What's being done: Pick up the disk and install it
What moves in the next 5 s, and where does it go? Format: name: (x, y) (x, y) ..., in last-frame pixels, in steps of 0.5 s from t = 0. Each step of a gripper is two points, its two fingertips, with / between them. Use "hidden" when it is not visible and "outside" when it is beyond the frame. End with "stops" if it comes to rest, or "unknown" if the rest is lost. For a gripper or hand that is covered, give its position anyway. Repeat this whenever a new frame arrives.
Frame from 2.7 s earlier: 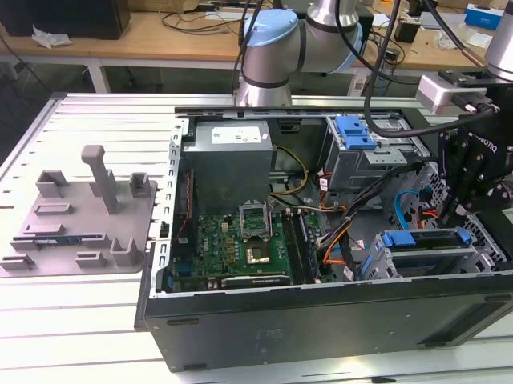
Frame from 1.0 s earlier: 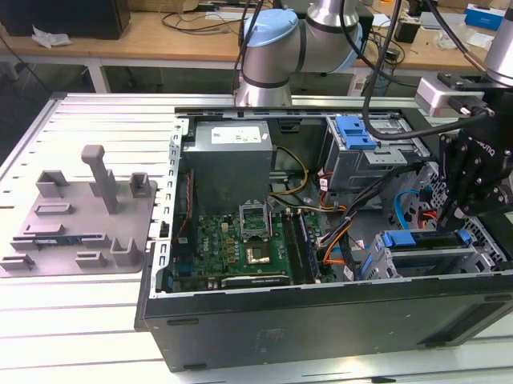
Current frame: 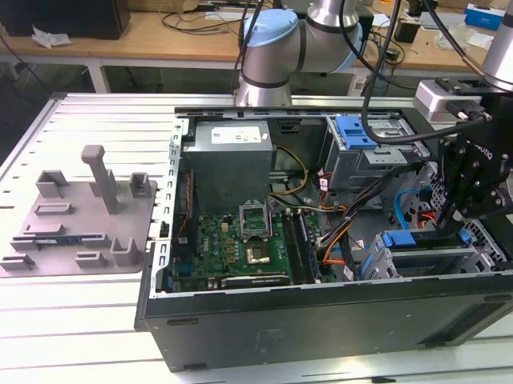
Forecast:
gripper: (444, 223)/(446, 227) (443, 224)/(446, 228) (442, 225)/(445, 229) (442, 228)/(445, 232) (441, 228)/(444, 233) (444, 212)/(457, 231) (447, 207)/(461, 226) (448, 207)/(461, 226) (448, 207)/(462, 226) (448, 207)/(462, 226) (449, 184)/(463, 201)

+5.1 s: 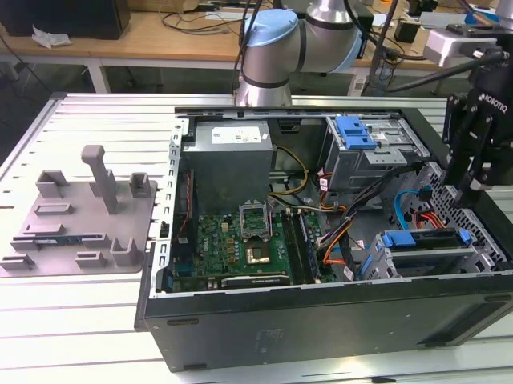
gripper: (449, 183)/(463, 200) (445, 183)/(459, 199) (436, 181)/(450, 195) (425, 182)/(438, 196) (421, 185)/(433, 199) (420, 185)/(432, 198) (420, 185)/(429, 194) (421, 187)/(430, 195) (421, 187)/(429, 195) (420, 187)/(429, 195) (422, 191)/(425, 193)

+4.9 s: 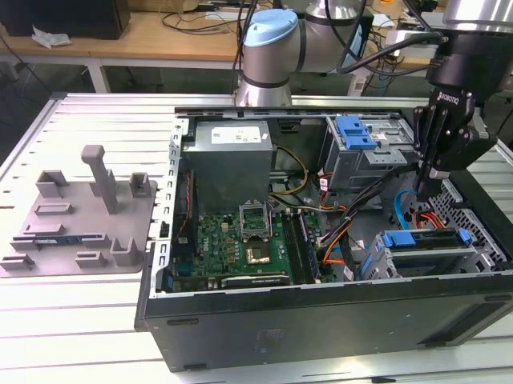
gripper: (422, 190)/(425, 193) (422, 191)/(425, 193) (425, 196)/(427, 199) (427, 203)/(430, 206) (428, 203)/(430, 206) (427, 200)/(429, 204) (426, 198)/(428, 202) (428, 201)/(430, 205) stops

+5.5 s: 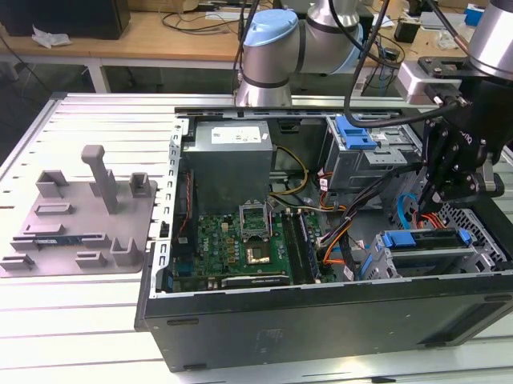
gripper: (425, 204)/(427, 207) (428, 208)/(430, 212) (432, 215)/(434, 219) (433, 217)/(435, 221) (433, 218)/(435, 222) (433, 218)/(435, 222) stops

